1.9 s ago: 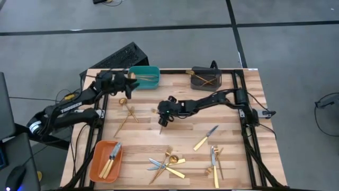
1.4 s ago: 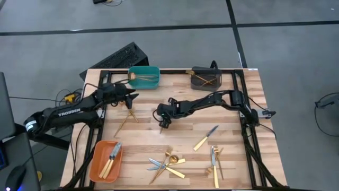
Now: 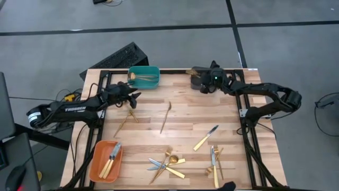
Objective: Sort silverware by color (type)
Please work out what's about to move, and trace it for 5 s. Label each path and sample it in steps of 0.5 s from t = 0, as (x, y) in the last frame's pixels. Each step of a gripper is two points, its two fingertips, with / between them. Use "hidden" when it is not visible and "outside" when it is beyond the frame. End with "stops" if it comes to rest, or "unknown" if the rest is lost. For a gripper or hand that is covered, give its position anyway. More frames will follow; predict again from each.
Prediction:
gold fork: (166, 117) (166, 117) (166, 117) (166, 117) (166, 117) (179, 115) (183, 115) (184, 115) (187, 114) (188, 113) (191, 111)
robot's left gripper: (138, 89)/(141, 93) (140, 93)/(143, 97) (143, 96)/(146, 100) (143, 97)/(145, 101) (142, 97)/(144, 101) (142, 97)/(144, 101) (140, 97)/(143, 101) stops
robot's right gripper: (200, 75)/(201, 73) (187, 87)/(189, 85) (172, 99)/(175, 97) (168, 103)/(171, 101) (168, 105)/(170, 103) (171, 106)/(172, 105) (175, 105)/(176, 103) (177, 113)/(179, 110) (179, 112)/(180, 111) (180, 107)/(182, 105) (185, 109)/(188, 104)

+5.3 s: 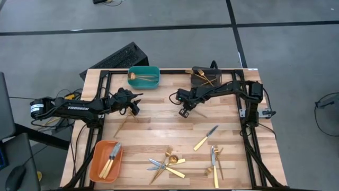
gold fork: (193, 109) (200, 83) (204, 75) stops
robot's left gripper: (138, 96)/(141, 100) (138, 96)/(141, 100) (137, 95)/(140, 99) (136, 97)/(139, 100) (137, 105)/(140, 108) (138, 102)/(141, 106) (134, 101)/(138, 104) (131, 105)/(134, 108) (123, 103)/(127, 105) stops
robot's right gripper: (187, 107)/(187, 106) (192, 81)/(193, 80) (198, 75)/(199, 74) (193, 78)/(195, 75) (174, 93)/(176, 90) (166, 105)/(167, 102) (162, 108)/(164, 105) (157, 105)/(159, 102) (160, 100)/(162, 98) (162, 104)/(164, 101) (162, 105)/(164, 102)

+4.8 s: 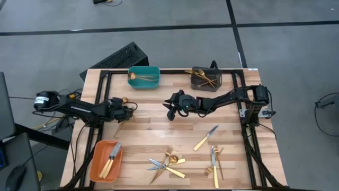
gold spoon: (129, 108) (129, 108) (130, 108) (131, 108) (129, 108) (127, 108) (125, 107) (135, 105) (142, 114) (143, 119) (148, 117)
robot's left gripper: (121, 105)/(126, 106) (126, 102)/(126, 102) (137, 99)/(137, 99) (126, 97)/(127, 97) (125, 101)/(129, 103) (127, 103)/(130, 104) (131, 104)/(131, 104) (143, 101)/(143, 101) (145, 117)/(145, 117) (144, 118)/(144, 118) (152, 119)/(152, 119)
robot's right gripper: (162, 105)/(164, 101) (162, 106)/(164, 103) (159, 110)/(161, 107) (159, 112)/(161, 109) (161, 112)/(163, 109) (162, 110)/(164, 107) (163, 110)/(165, 108) (159, 110)/(160, 107) (156, 113)/(158, 110) (148, 119)/(150, 110) (147, 121)/(147, 114)

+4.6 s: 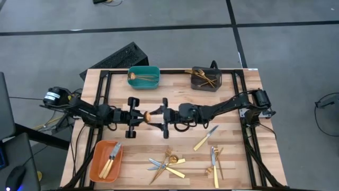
gold spoon: (144, 120) (149, 117) (156, 101) (157, 78) (146, 76) (142, 79) stops
gold fork: (122, 121) (122, 121) (122, 121) (122, 121) (122, 121) (122, 121) (122, 121) (123, 121) (123, 119) (132, 118) (146, 118)
robot's left gripper: (146, 118)/(146, 118) (152, 119)/(152, 119) (144, 97)/(145, 99) (134, 92)/(136, 94) (135, 96)/(138, 99) (133, 104)/(135, 107) (127, 113)/(130, 115) (122, 115)/(125, 117) (122, 116)/(123, 118) (139, 115)/(140, 116) (152, 116)/(152, 116)
robot's right gripper: (147, 123)/(147, 113) (147, 120)/(147, 115) (152, 104)/(152, 103) (152, 75)/(153, 74) (151, 80)/(151, 79) (149, 80)/(153, 72) (154, 94)/(156, 87) (163, 87)/(165, 82) (169, 102)/(170, 97) (177, 101)/(180, 97) (170, 112)/(171, 108)

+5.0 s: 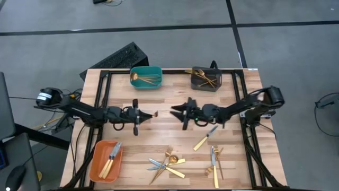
gold fork: (146, 118) (151, 117) (155, 117) (157, 120) (155, 121) (161, 114) (180, 95) (201, 75) (203, 79) stops
robot's left gripper: (152, 116)/(152, 116) (158, 119)/(158, 119) (159, 119)/(159, 119) (159, 121)/(159, 121) (158, 125)/(158, 125) (158, 121)/(158, 122) (157, 114)/(157, 117) (155, 111)/(155, 114) (153, 112)/(154, 115) (154, 113)/(154, 114) (135, 107)/(135, 108)
robot's right gripper: (170, 112)/(171, 108) (155, 124)/(155, 118) (155, 120)/(157, 114) (162, 122)/(162, 116) (155, 124)/(155, 119) (154, 120)/(154, 119) (172, 88)/(172, 88) (193, 70)/(194, 70) (194, 70)/(199, 66) (173, 96)/(176, 91) (158, 122)/(158, 116)

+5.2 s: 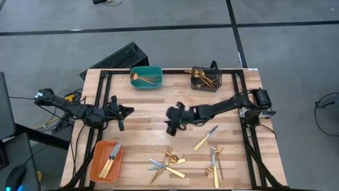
knife with cream handle: (206, 138) (206, 138) hidden hidden (204, 137) hidden hidden hidden (205, 111) (206, 114) (203, 116)
robot's left gripper: (134, 109)/(134, 110) (136, 109)/(136, 110) (137, 100)/(138, 102) (139, 104)/(139, 105) (140, 103)/(140, 104) (140, 94)/(141, 95) (146, 89)/(146, 90) (148, 88)/(149, 89) (146, 90)/(147, 91) (139, 98)/(140, 99) (143, 100)/(144, 101)
robot's right gripper: (163, 122)/(165, 116) (191, 131)/(196, 128) (200, 138)/(205, 137) (203, 145)/(209, 145) (202, 132)/(207, 131) (203, 133)/(208, 132) (201, 138)/(207, 140) (203, 128)/(208, 129) (205, 107)/(209, 105) (199, 113)/(202, 109) (193, 107)/(195, 106)

